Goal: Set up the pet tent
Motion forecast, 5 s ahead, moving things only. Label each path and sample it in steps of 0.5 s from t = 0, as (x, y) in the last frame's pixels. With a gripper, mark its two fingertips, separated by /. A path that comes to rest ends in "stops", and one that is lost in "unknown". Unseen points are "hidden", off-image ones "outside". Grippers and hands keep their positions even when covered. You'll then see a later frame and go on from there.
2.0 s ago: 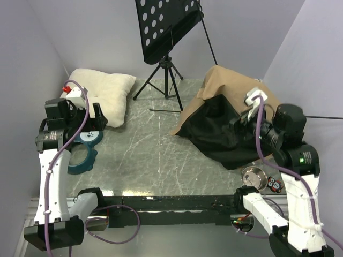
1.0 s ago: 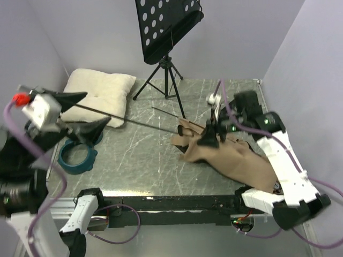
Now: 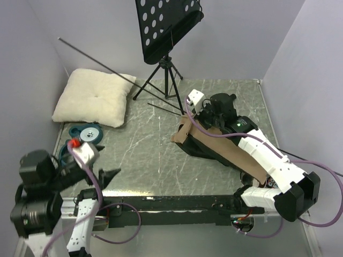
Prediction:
tan and black fabric pet tent with poles: (221, 149) (221, 157) (220, 156) (220, 156) (219, 156) (220, 155) (218, 154) (212, 137) (212, 127) stops
black microphone with silver head: (220, 104) (214, 99) (207, 92) (202, 84) stops
robot's left gripper: (104, 146)/(120, 166) (90, 101)/(108, 128) (103, 130)/(115, 149) (124, 154)/(127, 172) (139, 179)/(137, 191) (140, 178)/(140, 178) (140, 173)/(140, 174) (159, 150)/(159, 150) (156, 118)/(166, 129) (135, 147)/(141, 160) (139, 164)/(141, 169)
robot's right gripper: (198, 117)/(198, 117) (189, 150)/(191, 142) (203, 146)/(210, 130) (207, 150)/(217, 140) (212, 155)/(222, 147) (217, 152)/(230, 144) (223, 155)/(223, 154) (218, 128)/(218, 128) (222, 119)/(223, 119) stops

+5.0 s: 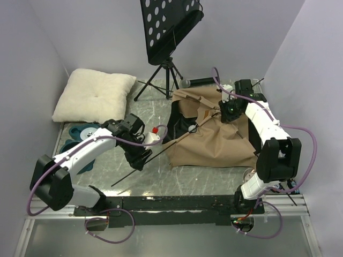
robot's left gripper: (139, 163)/(142, 169) (142, 164)/(142, 164) (151, 155)/(151, 155) (154, 153)/(154, 153) (150, 151)/(152, 157) (133, 157)/(133, 159) (136, 157)/(136, 157) (143, 154)/(143, 154) (145, 150)/(145, 150) (123, 129)/(130, 130) (149, 153)/(153, 154)
robot's right gripper: (223, 121)/(224, 120) (212, 128)/(224, 122) (187, 146)/(191, 126) (170, 155)/(168, 142) (162, 147)/(162, 147) (164, 146)/(164, 146) (156, 149)/(154, 141) (147, 152)/(146, 146) (147, 147)/(146, 144) (149, 140)/(149, 140) (150, 124)/(150, 123)

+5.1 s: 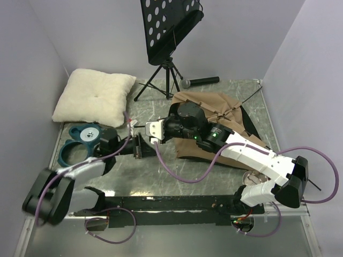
tan and black fabric pet tent with poles: (218, 131) (218, 131) (218, 131) (214, 134) (205, 142) (200, 143) (198, 143) stops
robot's left gripper: (157, 154)/(160, 154) (178, 149)/(179, 144) (181, 153)/(182, 150) (173, 151)/(173, 151) (160, 155)/(160, 155) (154, 157)/(154, 157) (152, 158)/(152, 158) (151, 157)/(151, 157) (151, 157)/(151, 157) stops
robot's right gripper: (150, 124)/(150, 123) (151, 124)/(151, 124) (151, 124)/(151, 124) (164, 128)/(164, 128) (172, 145)/(172, 145) (168, 149)/(168, 149) (166, 150)/(166, 149) (165, 150)/(165, 149) (165, 150)/(165, 150) (165, 151)/(165, 150) (165, 154)/(164, 154)

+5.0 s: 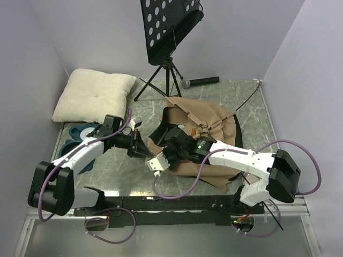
tan and black fabric pet tent with poles: (197, 143) (195, 144) (193, 145) (190, 146) (188, 147) (188, 147) (188, 147) (188, 147) (188, 146) (189, 144) (192, 141)
robot's left gripper: (153, 156)/(153, 156) (153, 155)/(153, 155) (127, 136)/(133, 131) (132, 141)/(137, 144) (131, 141)/(136, 143) (124, 137)/(130, 146) (149, 157)/(151, 166) (157, 162)/(158, 166) (151, 165)/(151, 165) (148, 163)/(148, 163) (152, 149)/(155, 161)
robot's right gripper: (165, 154)/(164, 154) (161, 155)/(161, 155) (155, 160)/(155, 159) (152, 160)/(151, 159) (147, 160)/(147, 159) (156, 167)/(151, 150) (184, 153)/(187, 138) (192, 157)/(199, 144) (200, 153)/(200, 152) (205, 146)/(206, 145) (210, 137)/(211, 136)

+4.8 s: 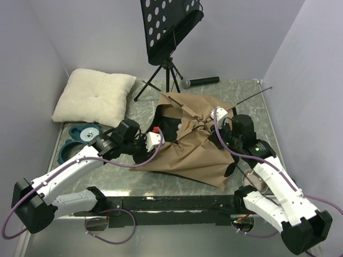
tan and black fabric pet tent with poles: (192, 140) (193, 143) (194, 143) (192, 145) (179, 149) (173, 150) (173, 150) (182, 137) (198, 119) (211, 113) (224, 116)
robot's left gripper: (151, 153)/(153, 158) (167, 128)/(171, 141) (178, 145)/(180, 152) (167, 162)/(167, 162) (159, 161)/(159, 161) (158, 161)/(158, 161) (157, 161)/(157, 161) (156, 157)/(156, 157) (168, 143)/(168, 143) (174, 126)/(180, 141) (170, 126)/(174, 146)
robot's right gripper: (209, 137)/(209, 136) (211, 140)/(212, 140) (211, 141)/(211, 141) (210, 144)/(211, 143) (208, 142)/(221, 132) (214, 131)/(228, 127) (208, 125)/(214, 123) (227, 102)/(227, 102) (244, 72)/(244, 72) (250, 66)/(250, 66) (266, 62)/(266, 62)

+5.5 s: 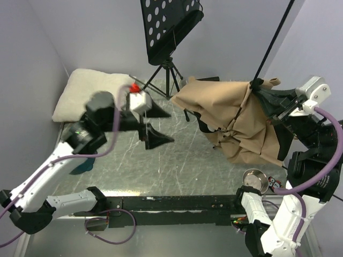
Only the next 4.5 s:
tan and black fabric pet tent with poles: (237, 120) (228, 129) (225, 133) (221, 137) (219, 138) (218, 137) (221, 139) (219, 142) stops
robot's left gripper: (171, 116)/(174, 138) (163, 65)/(156, 106) (231, 80)/(211, 125) (209, 61)/(194, 117) (250, 84)/(246, 122) (252, 125)/(252, 125) (198, 131)/(198, 131) (186, 154)/(186, 154) (178, 161)/(178, 161) (178, 162)/(178, 162)
robot's right gripper: (252, 84)/(252, 84) (237, 106)/(237, 106) (229, 118)/(229, 118) (224, 129)/(224, 129) (223, 135)/(223, 135) (220, 142)/(220, 142) (206, 151)/(206, 151) (186, 164)/(186, 164) (185, 169)/(184, 149) (178, 155)/(178, 135)

